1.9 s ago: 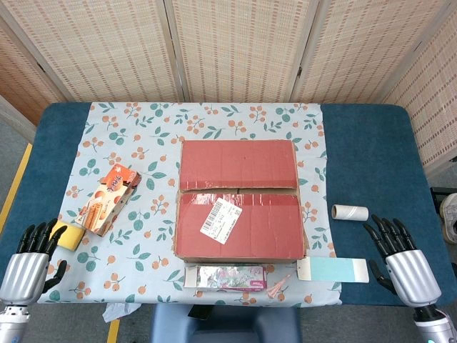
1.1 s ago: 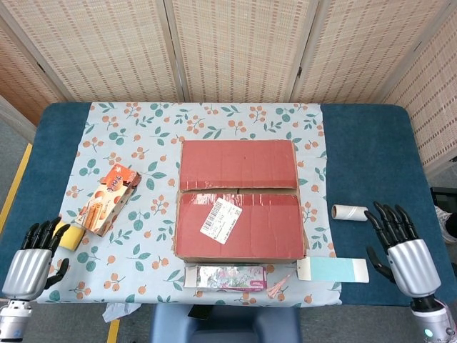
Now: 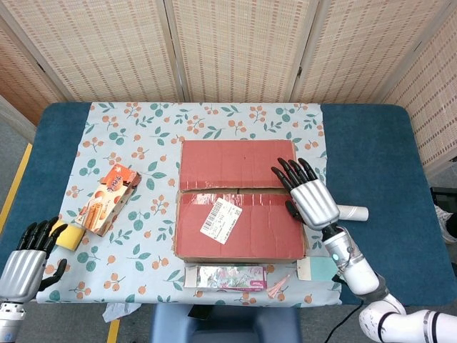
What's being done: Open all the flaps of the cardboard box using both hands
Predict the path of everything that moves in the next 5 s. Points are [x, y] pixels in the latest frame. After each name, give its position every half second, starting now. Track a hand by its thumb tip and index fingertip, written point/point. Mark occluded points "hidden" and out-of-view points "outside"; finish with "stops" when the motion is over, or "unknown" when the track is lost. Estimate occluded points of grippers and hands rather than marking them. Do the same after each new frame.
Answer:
red and brown cardboard box: [239, 201] [239, 201] [239, 201] [239, 198] [239, 189] [239, 194] [239, 199] stops
left robot hand: [65, 260]/[66, 225] [64, 259]/[65, 224] [62, 259]/[64, 224] [57, 257]/[57, 222] [47, 254]/[44, 219] [46, 252]/[43, 218] [47, 251]/[45, 217] [46, 249]/[43, 216] [45, 249]/[42, 215] [46, 250]/[43, 216] [49, 250]/[45, 217]

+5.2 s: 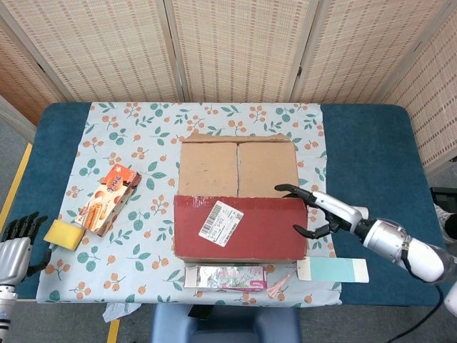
red and brown cardboard box: [239, 199] [239, 199] [239, 207] [239, 214] stops
robot's right hand: [287, 204] [301, 248] [322, 280] [302, 247] [254, 210] [214, 200] [218, 197] [223, 199] [232, 196] [239, 190] [273, 185]

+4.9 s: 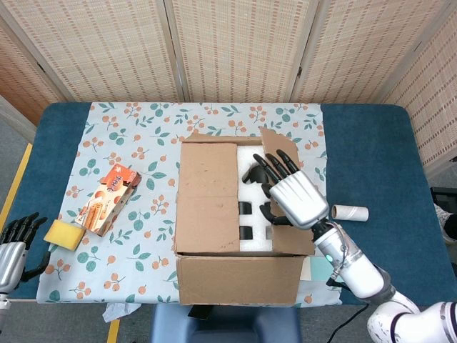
left robot hand: [49, 252]/[46, 219] [56, 251]/[56, 219] [65, 247]/[66, 215] [105, 232]/[116, 201] [157, 222]/[176, 197] [207, 218]/[222, 207] [236, 217]/[253, 204] [235, 212]/[247, 202] [229, 212]/[241, 200] [217, 201]/[228, 183] [190, 191]/[203, 168]

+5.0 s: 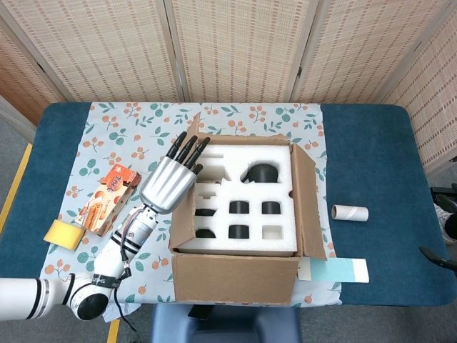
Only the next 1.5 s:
red and brown cardboard box: [243, 210] [239, 209] [227, 208] [233, 211]
left robot hand: [189, 190]/[201, 167] [155, 183]/[170, 156] [122, 179]/[135, 151] [93, 200]/[102, 164]

